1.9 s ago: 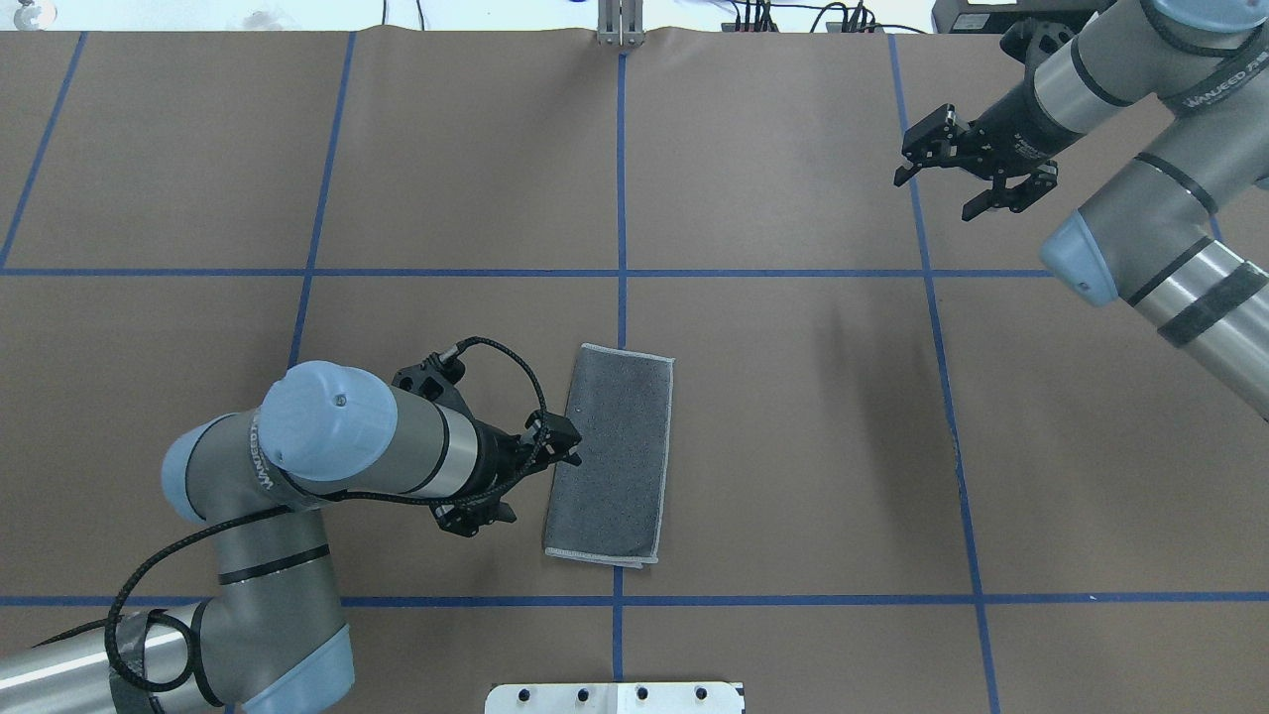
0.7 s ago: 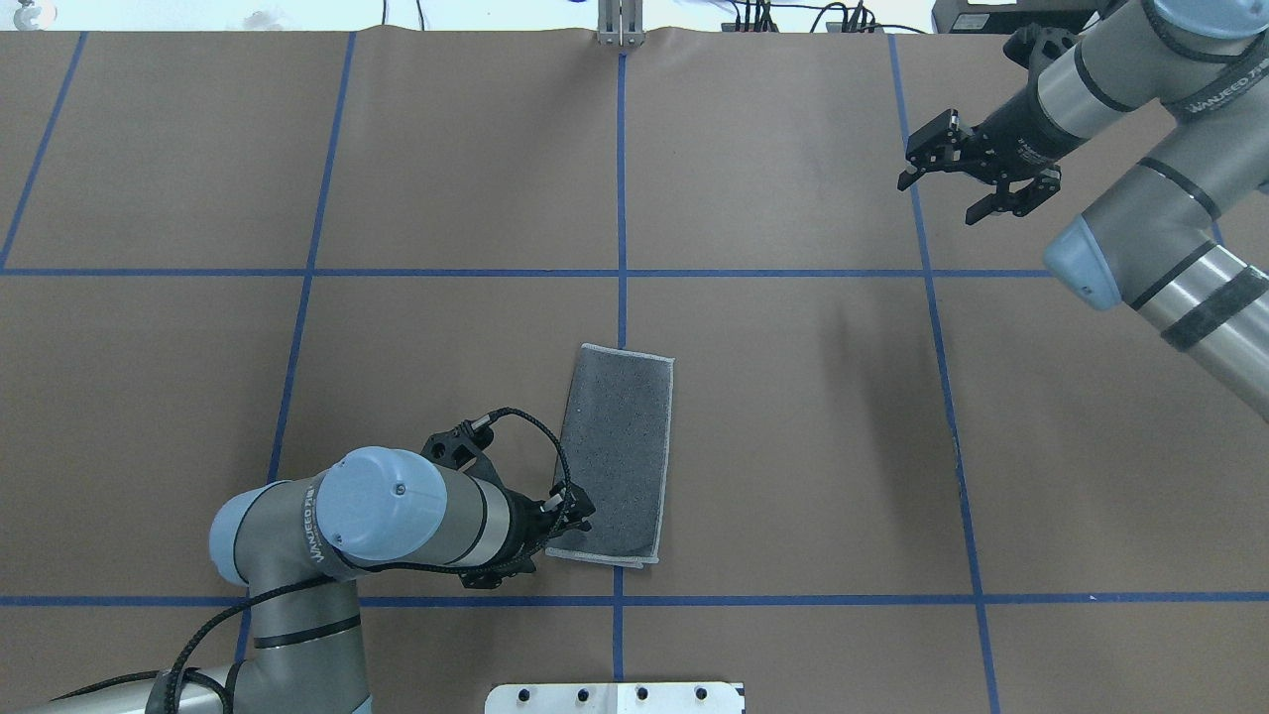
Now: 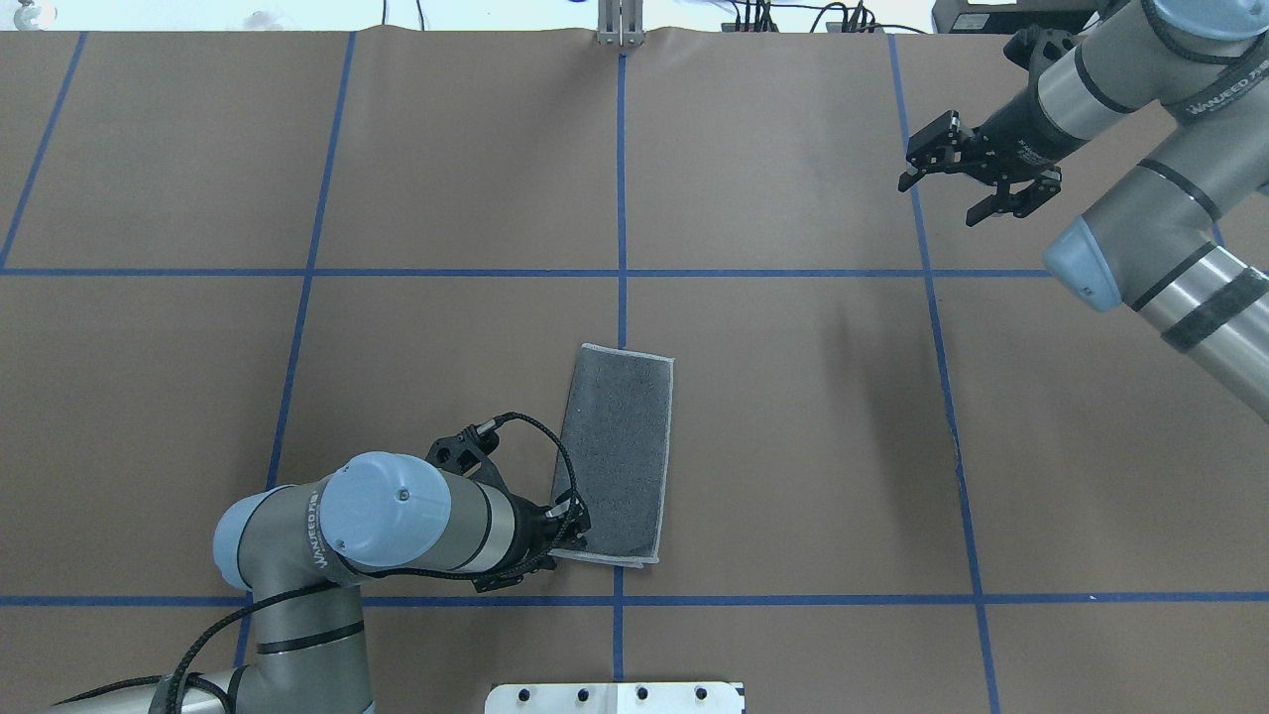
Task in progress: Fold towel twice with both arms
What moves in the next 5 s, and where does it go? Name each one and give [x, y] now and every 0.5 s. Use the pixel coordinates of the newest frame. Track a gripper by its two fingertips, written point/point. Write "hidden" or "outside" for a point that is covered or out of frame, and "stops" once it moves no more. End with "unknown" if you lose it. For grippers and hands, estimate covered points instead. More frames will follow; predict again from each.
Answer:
grey towel with pink trim: [611, 456] [612, 457] [618, 459] [619, 443] [622, 424] [617, 409] [610, 394] [605, 381] [608, 376] stops
robot's left gripper: [553, 560]/[585, 537] [571, 548]/[572, 547] [600, 537]/[601, 536] [616, 472]/[617, 471] [625, 405]/[626, 404] [614, 379]/[615, 377] [603, 355]/[603, 354] [592, 339]/[593, 338] [606, 332]/[607, 331] [604, 324]/[608, 319] [584, 335]/[621, 276]
robot's right gripper: [904, 188]/[967, 219] [903, 191]/[966, 222] [901, 201]/[965, 231] [897, 211]/[960, 240] [894, 216]/[957, 244] [893, 219]/[956, 247] [893, 219]/[956, 247] [896, 221]/[959, 248] stops

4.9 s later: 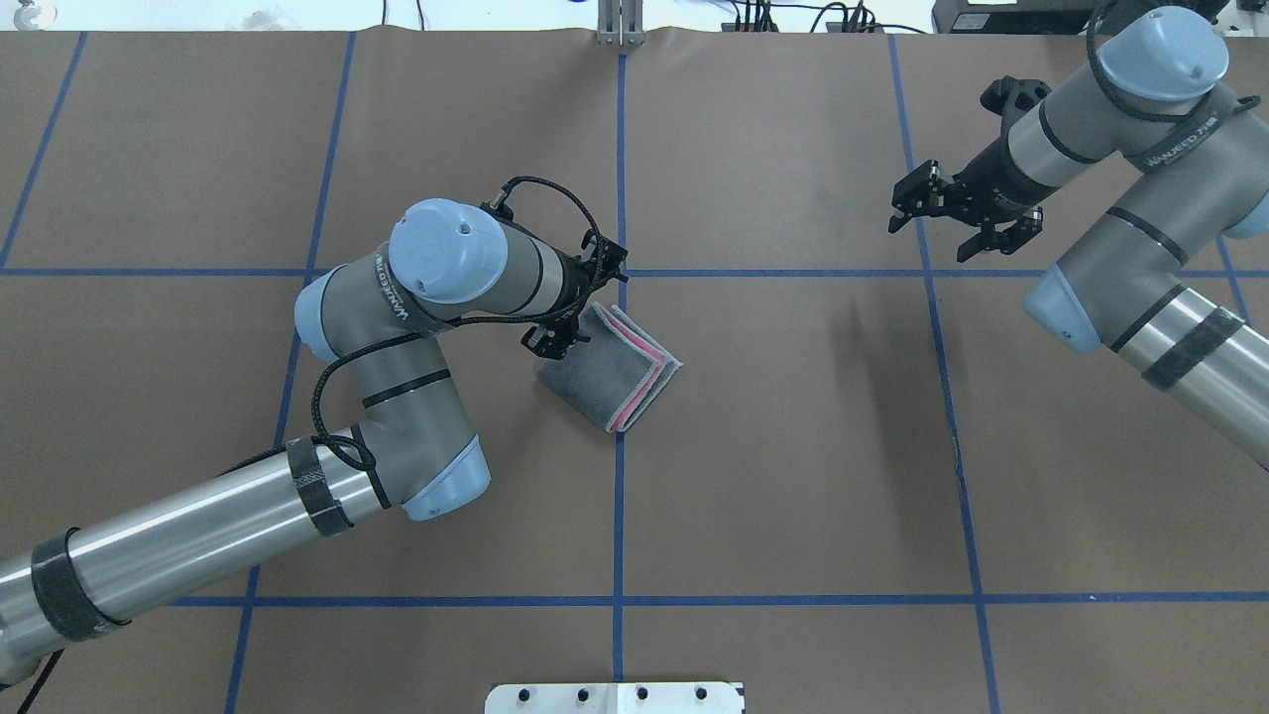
robot's left gripper: [589, 331]/[619, 283] [585, 340]/[624, 280] [601, 333]/[639, 274] [589, 316]/[625, 258] [585, 278]/[621, 218] [522, 190]/[570, 135] [356, 144]/[431, 119] [128, 149]/[220, 154] outside/[56, 156] outside outside
robot's right gripper: [895, 229]/[958, 256] [897, 232]/[960, 258] [897, 232]/[959, 258] [891, 226]/[953, 252] [897, 204]/[958, 231] [943, 160]/[1006, 188] [1057, 133]/[1128, 149] [1228, 129]/outside outside outside outside

